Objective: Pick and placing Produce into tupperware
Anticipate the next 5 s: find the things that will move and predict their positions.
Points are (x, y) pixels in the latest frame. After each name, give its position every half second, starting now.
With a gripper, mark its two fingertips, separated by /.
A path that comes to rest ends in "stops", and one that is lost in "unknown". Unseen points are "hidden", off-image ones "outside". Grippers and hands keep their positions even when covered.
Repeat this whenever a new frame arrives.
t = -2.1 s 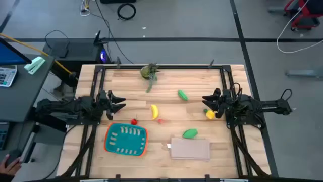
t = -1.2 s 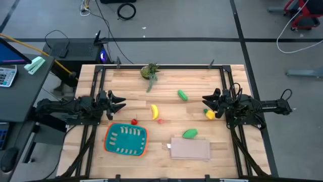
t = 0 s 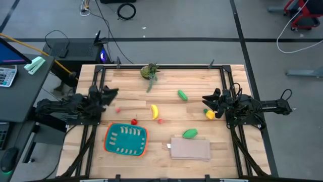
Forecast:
robot's left gripper: (119, 88)/(118, 92) (115, 84)/(114, 86) (110, 78)/(111, 82) (104, 89)/(110, 94) (109, 106)/(115, 109) (112, 109)/(118, 110) (114, 111)/(119, 112) (115, 109)/(120, 110) (116, 109)/(120, 110) (117, 109)/(119, 110) (120, 107)/(121, 107)
robot's right gripper: (202, 101)/(202, 97) (202, 101)/(202, 97) (205, 92)/(204, 91) stops

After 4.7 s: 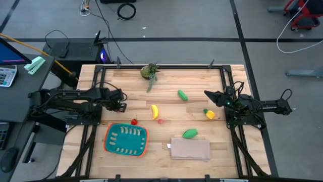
pink toy fruit: hidden (117, 102) hidden hidden hidden hidden hidden hidden hidden (136, 141) (136, 141)
robot's left gripper: (117, 109)/(118, 110) (122, 103)/(122, 103) (126, 113)/(126, 114) (129, 138)/(129, 138) (134, 141)/(134, 142) (133, 140)/(134, 142) (130, 142)/(132, 148) (135, 138)/(137, 143) (134, 131)/(136, 137) (133, 102)/(135, 106) (135, 95)/(138, 99)
robot's right gripper: (204, 92)/(204, 91) (204, 92)/(204, 91) (205, 91)/(204, 91) (205, 90)/(205, 90) (204, 90)/(204, 90) (204, 91)/(204, 91) (204, 91)/(204, 91) (204, 91)/(204, 91) (204, 92)/(204, 91) (210, 88)/(209, 84) (179, 92)/(182, 88)

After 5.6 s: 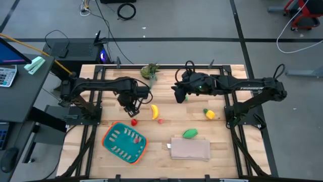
robot's left gripper: (124, 106)/(127, 110) (114, 109)/(116, 113) (107, 116)/(110, 118) (111, 117)/(113, 119) (110, 118)/(113, 120) (111, 119)/(114, 121) (109, 121)/(113, 121) (110, 122)/(114, 123) (110, 121)/(114, 121) (110, 121)/(113, 121) (113, 122)/(114, 122)
robot's right gripper: (171, 87)/(175, 84) (172, 87)/(175, 84) (173, 82)/(177, 79) stops

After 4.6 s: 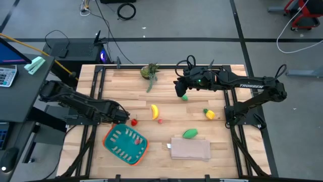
round red toy fruit: (115, 125) (115, 125) (115, 125) (116, 123) (120, 113) (126, 120) hidden hidden hidden (135, 147) (134, 148)
robot's left gripper: (110, 121)/(114, 121) (113, 122)/(114, 122) (113, 122)/(114, 122) (114, 121)/(114, 121) (120, 110)/(120, 110) (128, 115)/(128, 115) (129, 143)/(129, 143) (133, 146)/(133, 146) (131, 145)/(132, 148) (131, 132)/(133, 136) (142, 108)/(145, 111)
robot's right gripper: (174, 82)/(177, 79) (174, 82)/(177, 79) (174, 82)/(177, 79) (174, 82)/(177, 79) (174, 82)/(177, 79) (174, 80)/(177, 78) (175, 82)/(178, 78) (174, 83)/(178, 80) (173, 88)/(176, 85) stops

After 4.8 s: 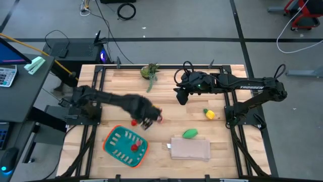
robot's right gripper: (174, 89)/(176, 85) (180, 89)/(183, 85) (181, 86)/(184, 82) (181, 86)/(184, 82) (181, 86)/(184, 82) (181, 86)/(184, 82) stops

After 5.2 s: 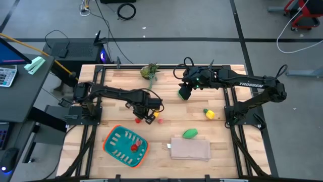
red toy cherry with stem: (138, 120) hidden hidden hidden hidden (123, 148) stops
robot's left gripper: (140, 117)/(141, 117) (141, 118)/(141, 118) (131, 145)/(131, 145) (126, 146)/(127, 146) (124, 144)/(124, 144) (125, 142)/(130, 143) (138, 119)/(141, 120) (148, 102)/(152, 103) stops
robot's right gripper: (179, 84)/(182, 81) (179, 85)/(182, 81) (179, 84)/(182, 80) (179, 84)/(182, 80) (179, 84)/(182, 80) (179, 84)/(182, 80) (180, 90)/(182, 86) (181, 100)/(184, 96) (181, 96)/(184, 93) stops

